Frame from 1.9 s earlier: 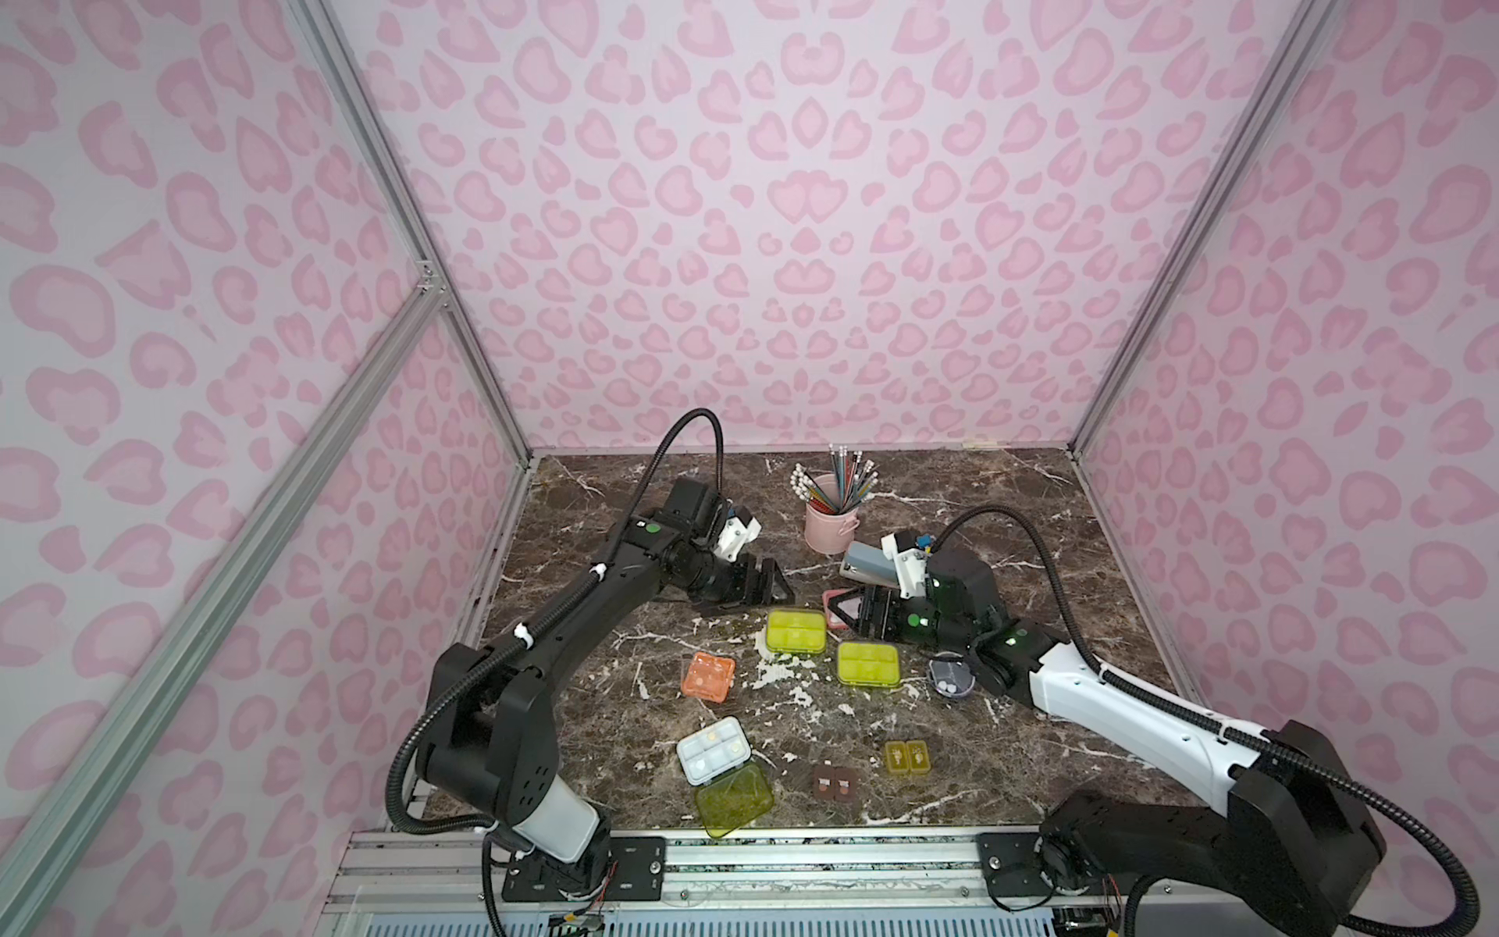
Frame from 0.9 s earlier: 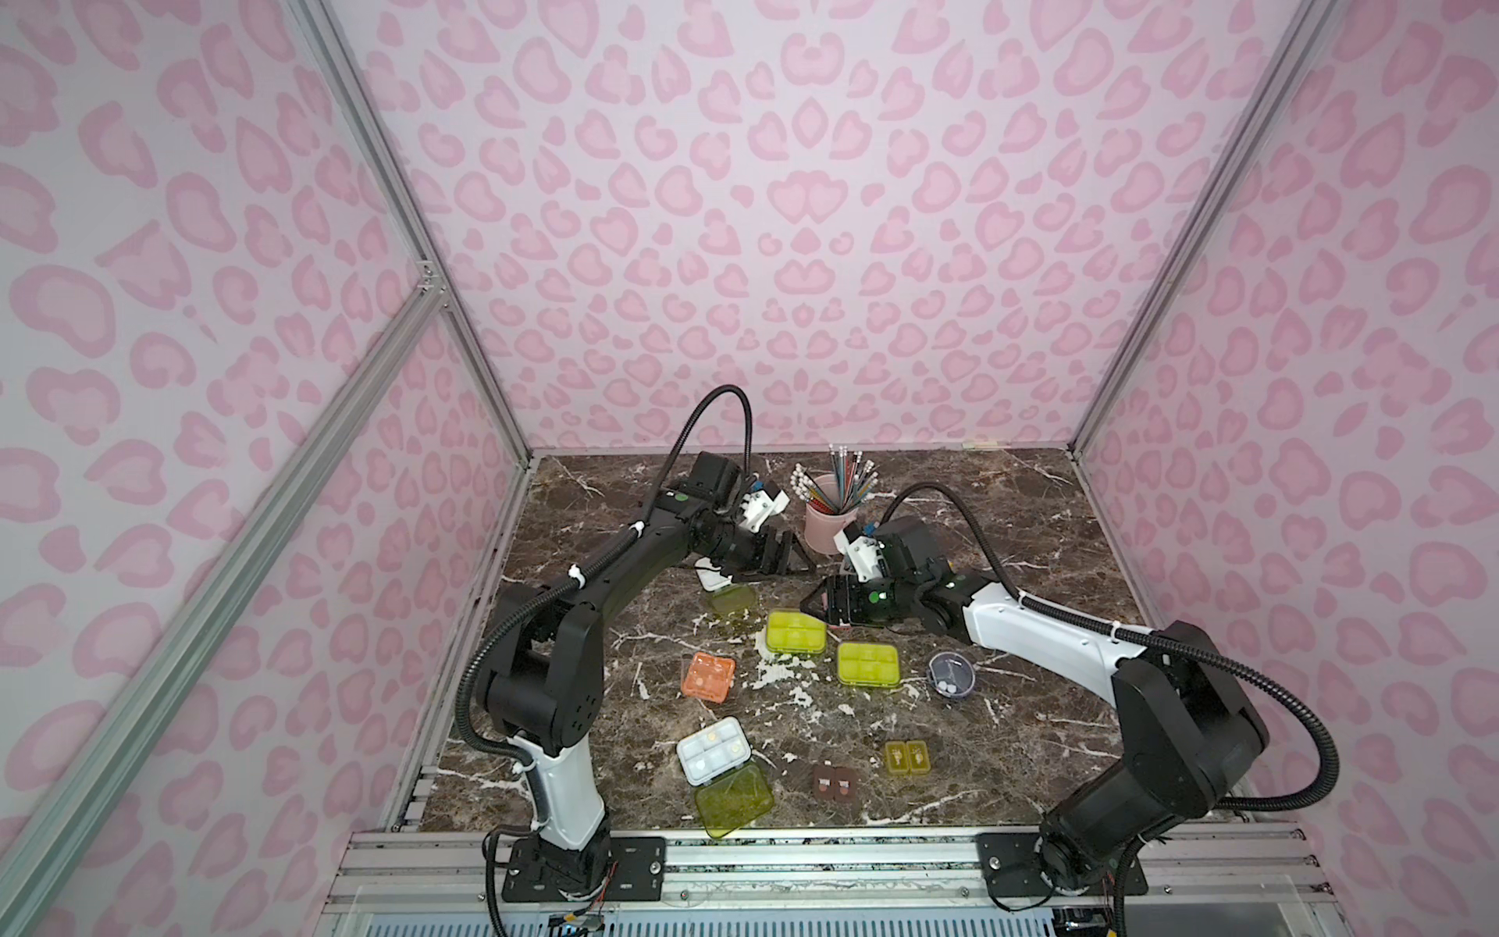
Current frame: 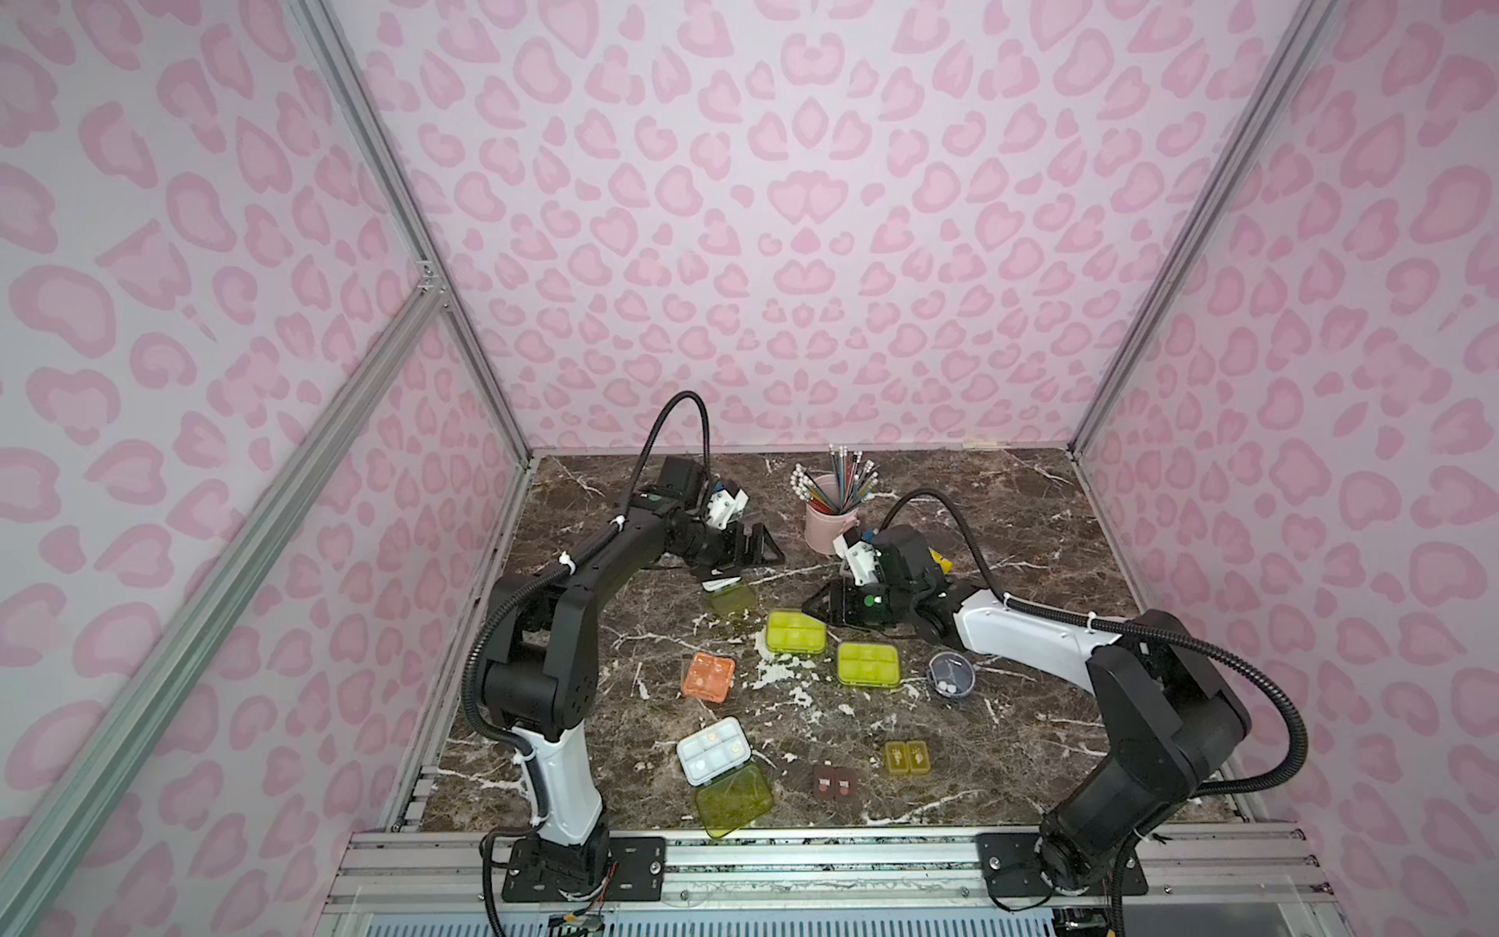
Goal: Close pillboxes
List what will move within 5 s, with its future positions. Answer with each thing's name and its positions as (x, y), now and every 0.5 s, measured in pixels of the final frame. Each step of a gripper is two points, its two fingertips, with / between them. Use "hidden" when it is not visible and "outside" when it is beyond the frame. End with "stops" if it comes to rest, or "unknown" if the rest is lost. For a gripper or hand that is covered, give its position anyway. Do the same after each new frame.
robot's left gripper: (743, 571)/(784, 560) (739, 568)/(781, 555) (740, 572)/(781, 558) (746, 597)/(788, 581) (752, 617)/(797, 602) (751, 643)/(795, 629) (758, 650)/(798, 637) (767, 652)/(797, 639) (773, 653)/(800, 641) (771, 649)/(798, 637) (760, 625)/(794, 611)
robot's right gripper: (803, 608)/(817, 611) (800, 615)/(809, 618) (797, 623)/(807, 626) (793, 630)/(803, 633) (797, 619)/(812, 621) (807, 632)/(828, 635) stops

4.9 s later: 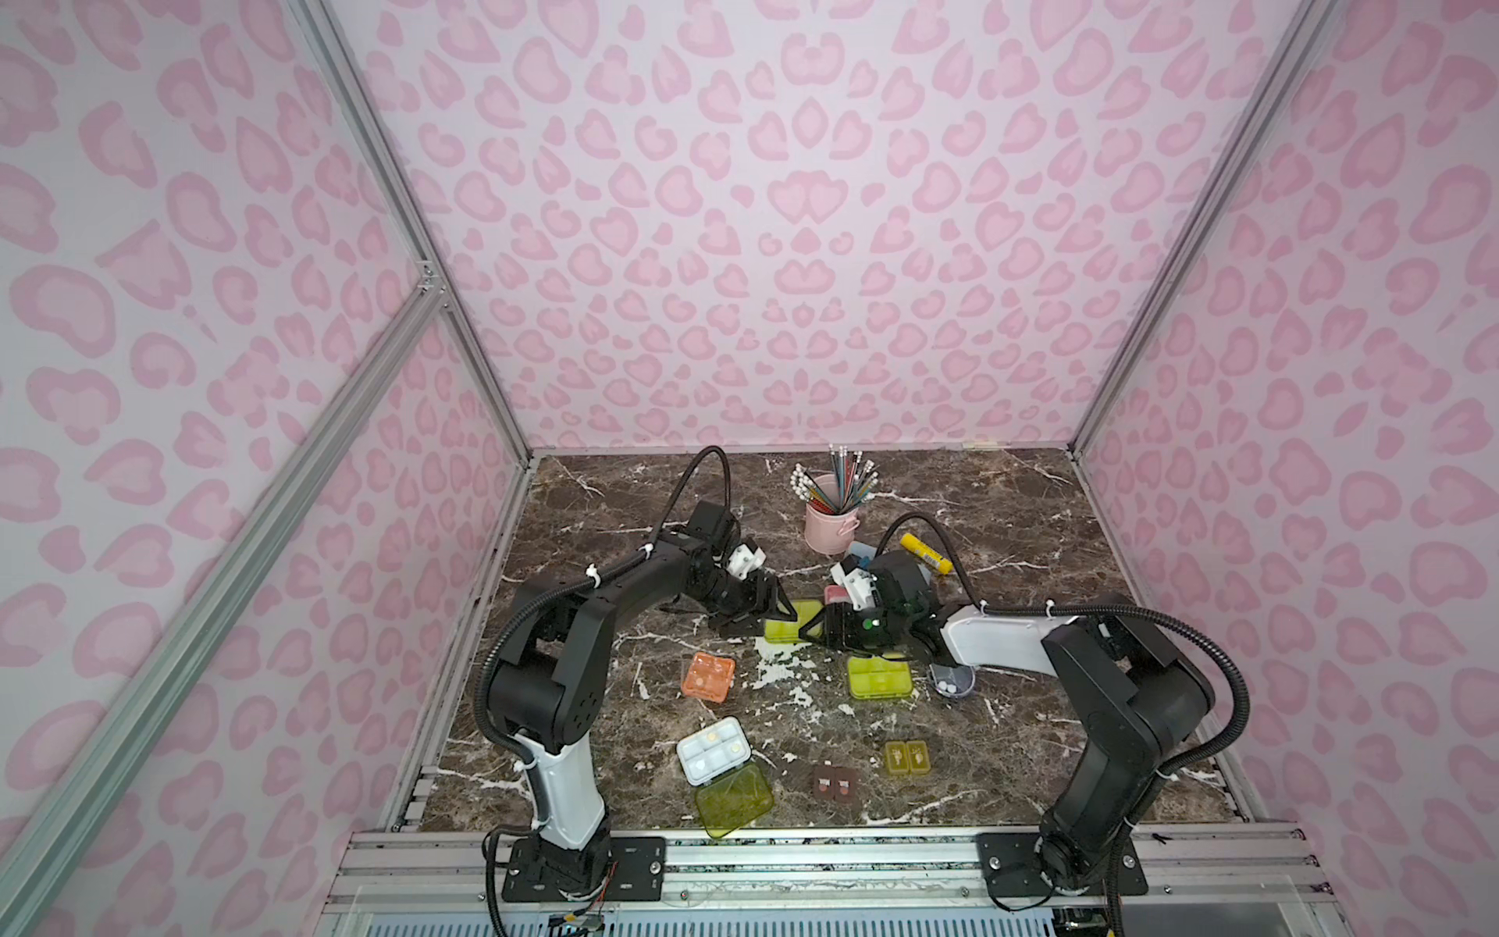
robot's left gripper: (765, 632)/(796, 618) (738, 615)/(773, 599) (710, 624)/(749, 608) (706, 597)/(747, 576) (697, 540)/(728, 514) (696, 551)/(720, 523) (702, 549)/(724, 520) (716, 551)/(738, 524) (728, 565)/(752, 538) stops
robot's right gripper: (800, 634)/(819, 639) (806, 629)/(829, 633) (803, 629)/(828, 629) (792, 646)/(819, 644) (741, 621)/(766, 619) (712, 630)/(737, 630) (714, 629)/(739, 630) (716, 619)/(742, 621) (711, 607)/(736, 609) stops

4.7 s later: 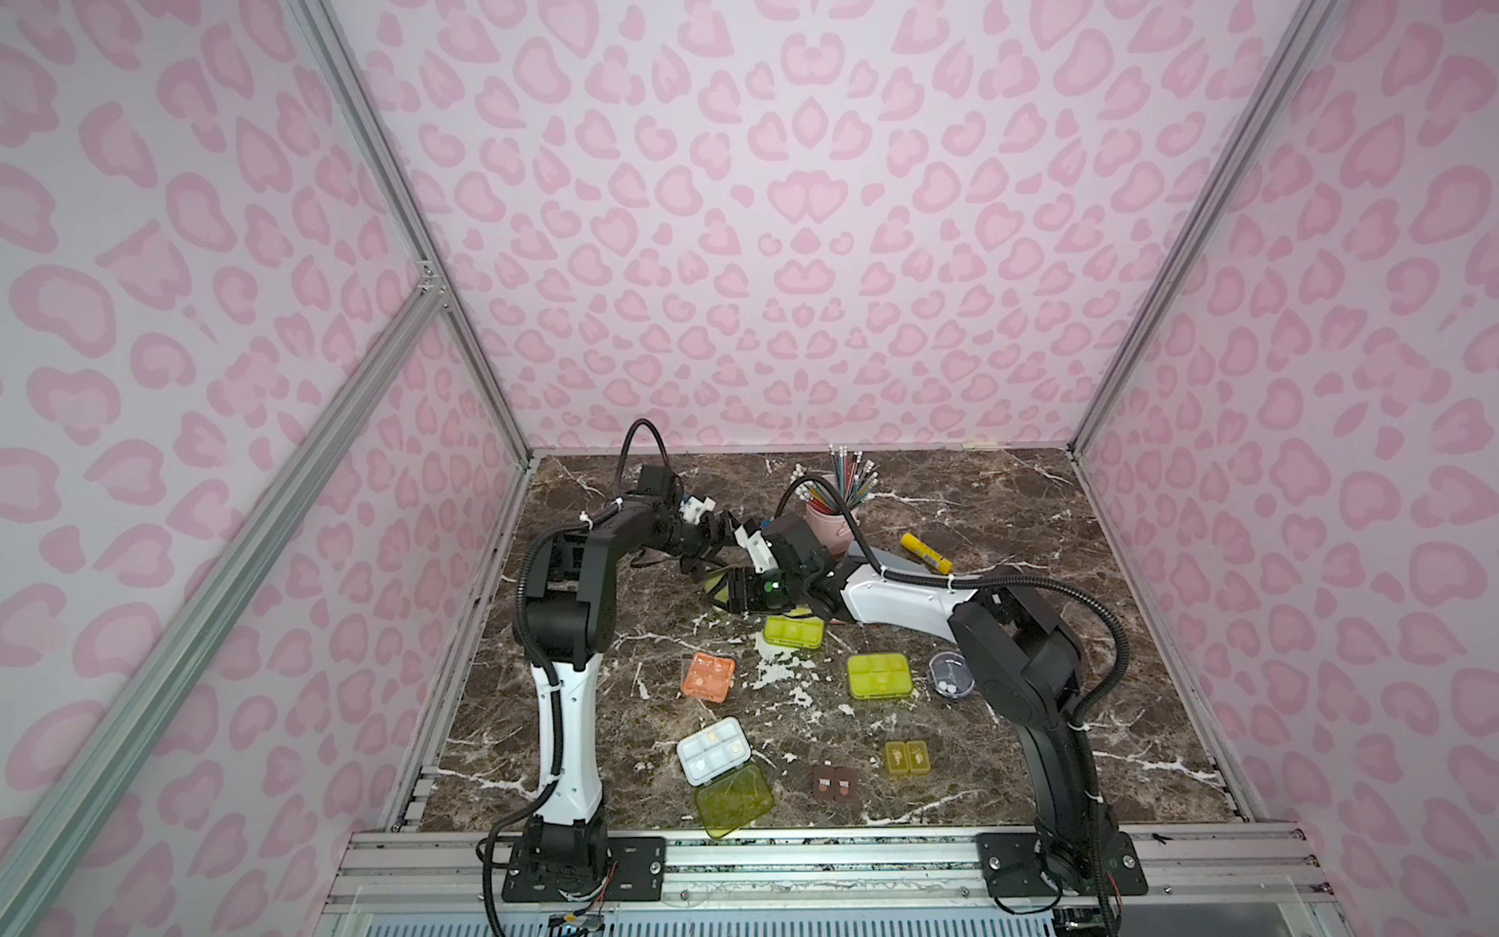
robot's left gripper: (733, 569)/(757, 543) (692, 546)/(723, 517) (682, 593)/(717, 559) (693, 609)/(720, 579) (696, 606)/(720, 582) (703, 601)/(721, 583) (707, 601)/(724, 584) (703, 604)/(721, 587) (695, 603)/(715, 584) (680, 599)/(699, 579) (681, 597)/(697, 580)
robot's right gripper: (708, 598)/(733, 599) (714, 591)/(740, 591) (740, 585)/(766, 586) (738, 593)/(761, 594) (732, 595)/(754, 597) (726, 597)/(744, 600) (722, 600)/(739, 603) (721, 596)/(742, 597) (719, 575)/(747, 574) (710, 596)/(735, 594) (714, 589)/(736, 593)

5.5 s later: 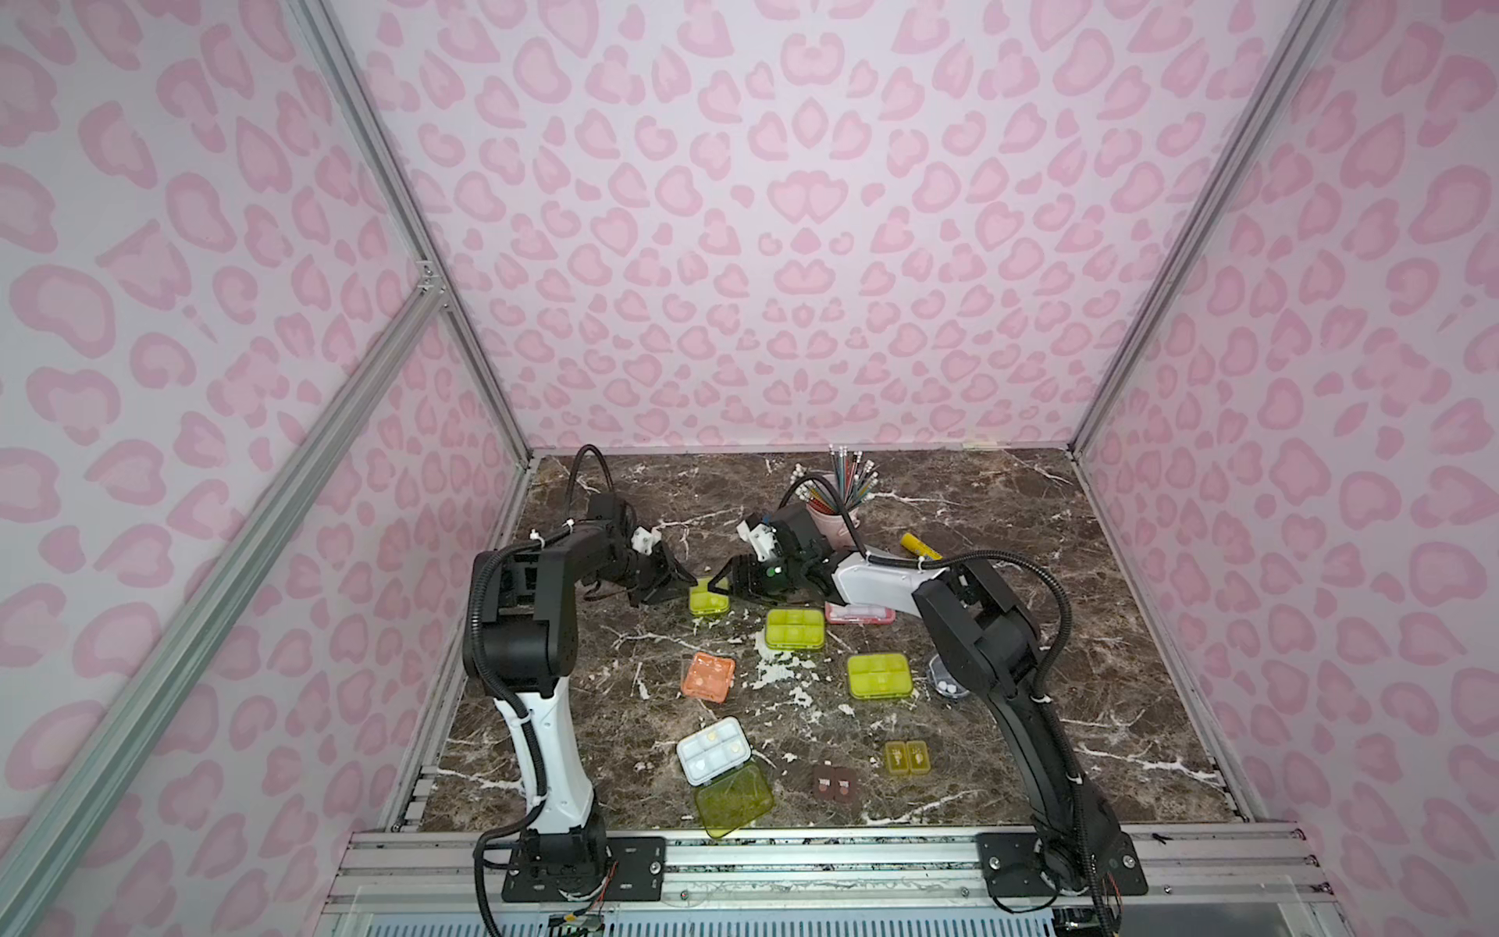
small white pillbox with yellow lid: (707, 597) (707, 595) (712, 614) (719, 618) (717, 618) (738, 607) (751, 563) (756, 553) stops
robot's left gripper: (691, 592)/(700, 584) (695, 588)/(703, 579) (706, 595)/(713, 586) (706, 596)/(712, 587) (703, 596)/(711, 587) (693, 582)/(707, 562) (725, 556)/(739, 534) (746, 555)/(756, 538) (754, 548)/(757, 539) (757, 549)/(759, 541) (744, 554)/(748, 546)
robot's right gripper: (706, 590)/(727, 596) (712, 590)/(727, 598) (702, 597)/(715, 603) (711, 600)/(724, 605) (713, 602)/(720, 605) (737, 588)/(743, 591) (757, 540)/(760, 544) (763, 529)/(765, 533) (764, 524)/(766, 529) (762, 526)/(766, 535) (780, 520)/(792, 527)

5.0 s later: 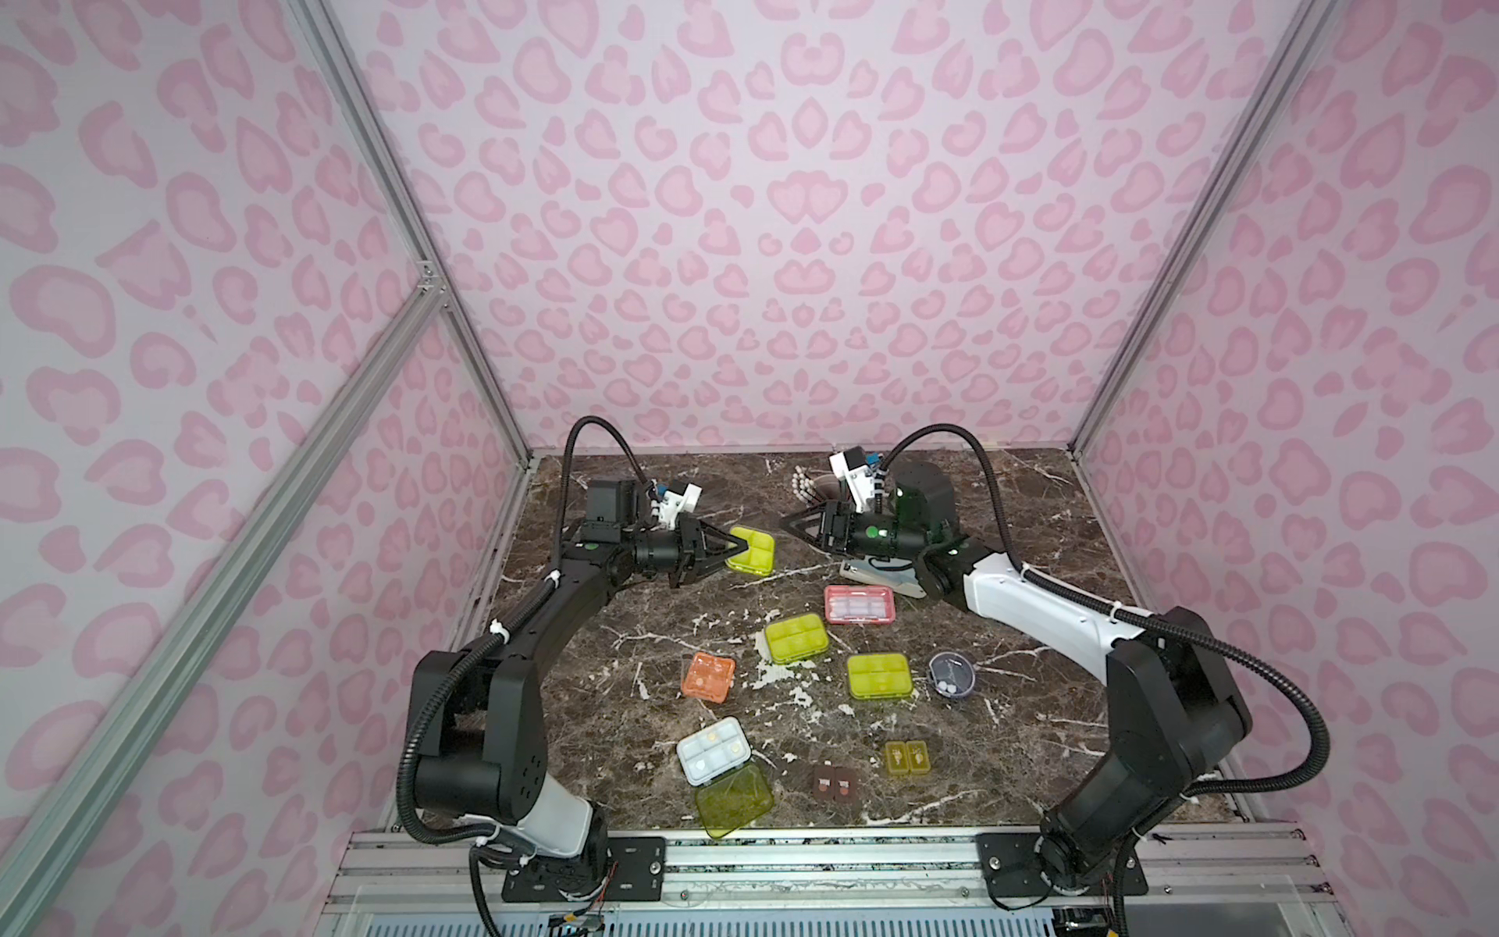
small white pillbox with yellow lid: (752, 550) (742, 565) (740, 579) stops
robot's left gripper: (743, 554)/(747, 546) (733, 564)/(740, 556) (734, 581)/(741, 572) (739, 580)/(745, 571) (737, 582)/(746, 570) (730, 588)/(743, 571) (722, 591)/(743, 565) (702, 598)/(726, 568) (676, 607)/(710, 582) (625, 633)/(673, 613) (604, 643)/(652, 618)
robot's right gripper: (782, 522)/(795, 528) (829, 570)/(849, 571) (850, 582)/(872, 582) (866, 587)/(887, 588) (868, 586)/(889, 587) (868, 587)/(890, 588) (868, 587)/(890, 588) (871, 588)/(892, 590) (836, 636)/(858, 634) (733, 683)/(757, 675) (681, 702)/(706, 693)

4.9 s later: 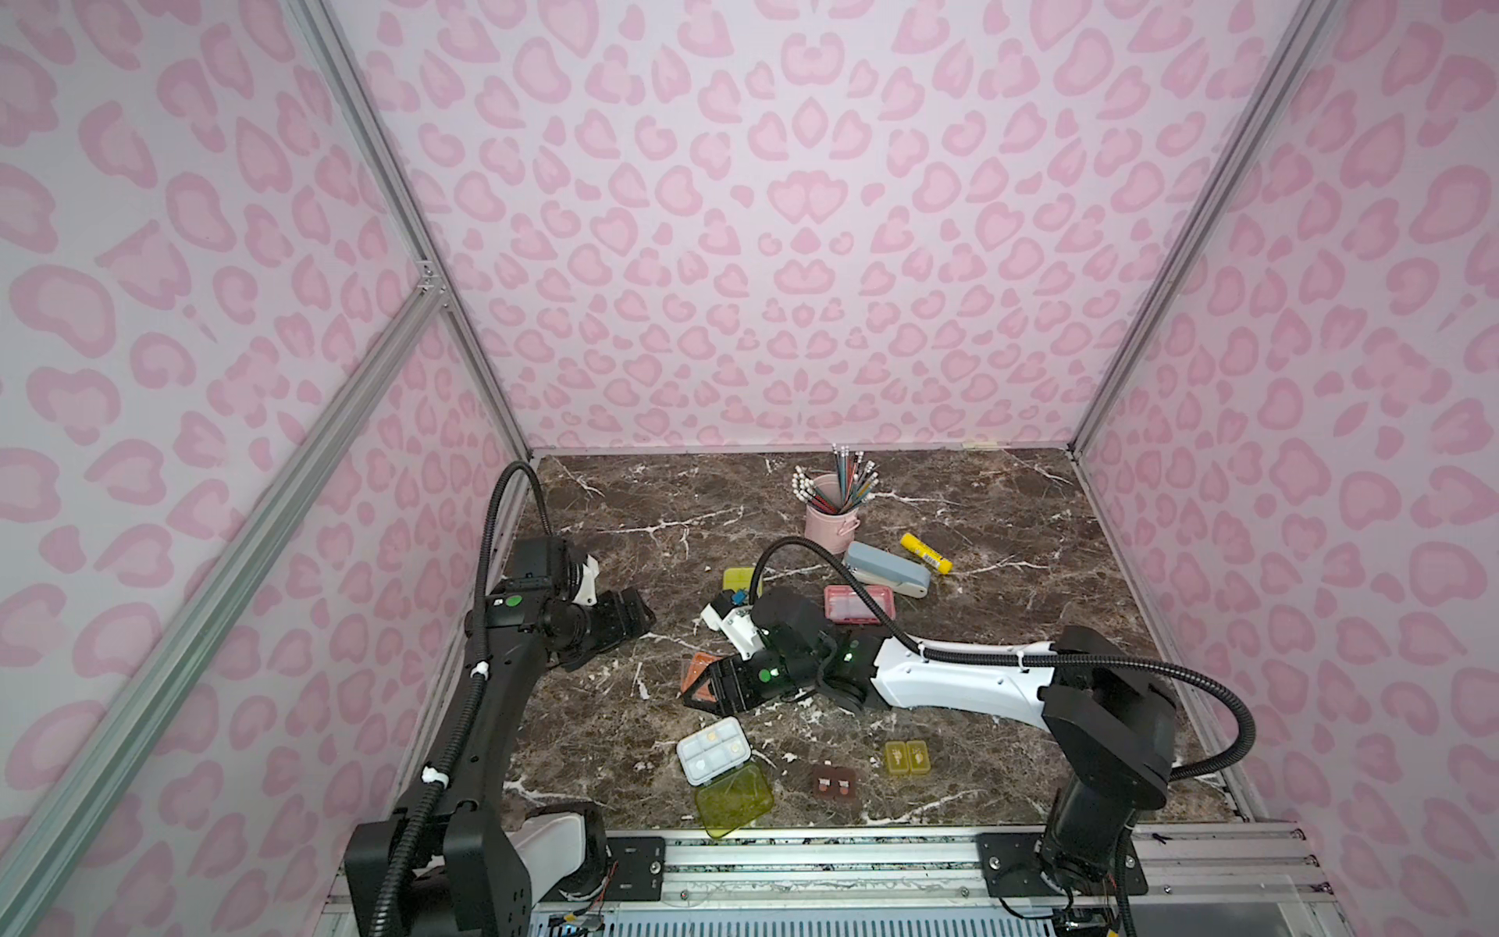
robot's left gripper: (605, 643)/(653, 618) (603, 642)/(651, 617) (600, 642)/(648, 617) (601, 643)/(648, 617) (603, 643)/(649, 617) (603, 644)/(650, 618) (604, 645)/(651, 618) (613, 648)/(658, 621) (654, 641)/(679, 618) (697, 619)/(699, 618) (699, 625)/(700, 624)
robot's right gripper: (684, 700)/(708, 690) (670, 700)/(694, 690) (661, 688)/(685, 680) (666, 682)/(690, 675) (669, 680)/(693, 673) (676, 681)/(699, 675) (681, 681)/(704, 676) (684, 681)/(707, 676) (686, 678)/(705, 674) (692, 670)/(706, 667) (693, 666)/(705, 664)

